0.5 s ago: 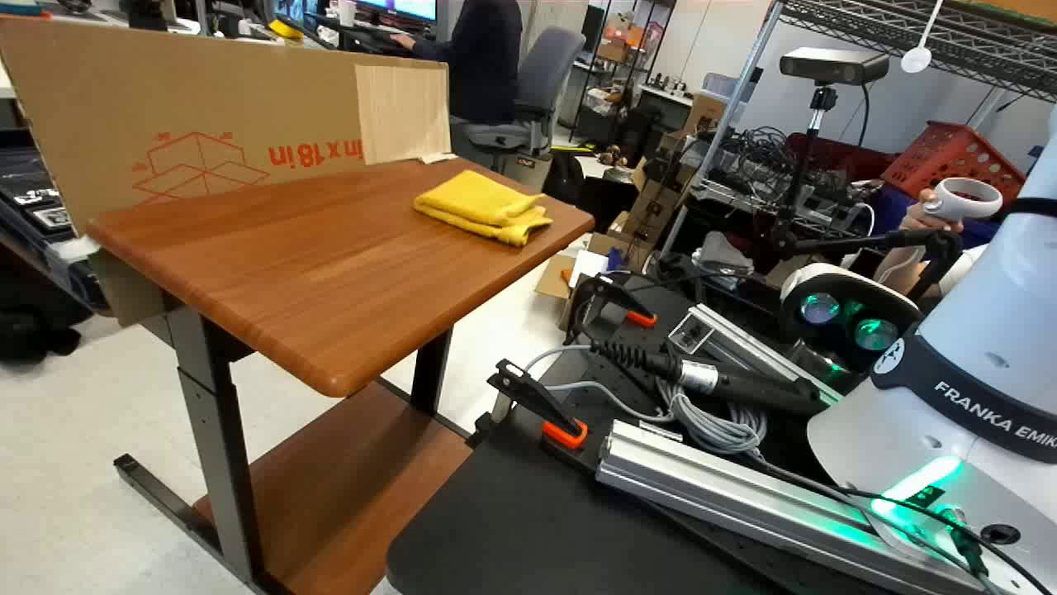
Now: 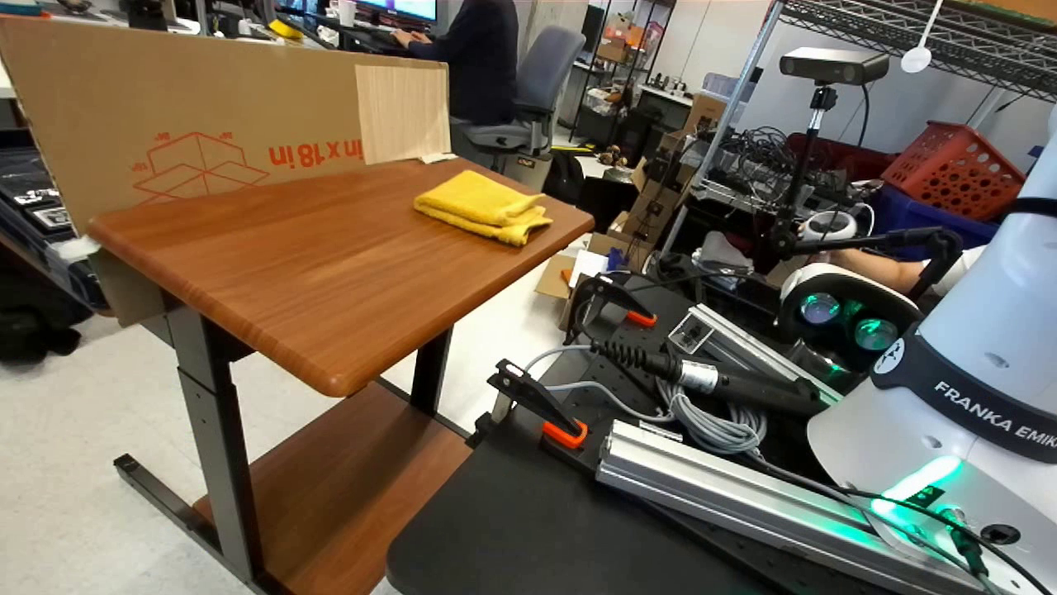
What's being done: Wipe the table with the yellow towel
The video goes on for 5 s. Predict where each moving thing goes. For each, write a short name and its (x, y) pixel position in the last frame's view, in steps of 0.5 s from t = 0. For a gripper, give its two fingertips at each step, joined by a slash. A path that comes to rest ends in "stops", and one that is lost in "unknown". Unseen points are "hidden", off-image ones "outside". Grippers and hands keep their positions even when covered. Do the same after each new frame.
yellow towel: (482, 208) (482, 208) (482, 208) (482, 208) (482, 208) (468, 215) (403, 241) (328, 247) (352, 204) (441, 191) (454, 216)
gripper: outside (528, 5)/outside (544, 143)/(490, 128) (535, 175)/(482, 162) (523, 199)/(469, 188) (505, 224)/(452, 217) (444, 260)/(377, 261) (363, 272)/(278, 271) (381, 219)/(316, 204) (492, 203)/(449, 185) (513, 223)/(465, 209)

